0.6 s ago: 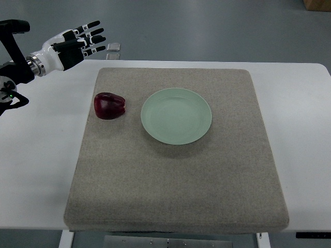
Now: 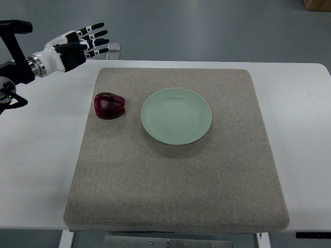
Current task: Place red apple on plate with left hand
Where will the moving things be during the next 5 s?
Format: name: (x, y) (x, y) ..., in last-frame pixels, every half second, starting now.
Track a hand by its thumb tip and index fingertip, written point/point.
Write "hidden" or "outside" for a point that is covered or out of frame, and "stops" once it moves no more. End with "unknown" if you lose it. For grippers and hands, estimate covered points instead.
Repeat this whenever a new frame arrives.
dark red apple: (109, 106) (109, 106) (109, 106) (109, 106) (104, 103) (139, 98) (163, 102) (168, 103) stops
black and white five-fingered robot hand: (109, 41)/(103, 24) (108, 68)/(112, 46) (108, 95)/(120, 68) (107, 122)/(128, 91) (107, 118)/(121, 101) (140, 115)/(156, 97) (163, 120)/(182, 96) (161, 102)/(178, 65) (146, 48)/(147, 8) (105, 9)/(99, 0) (69, 5)/(81, 0)

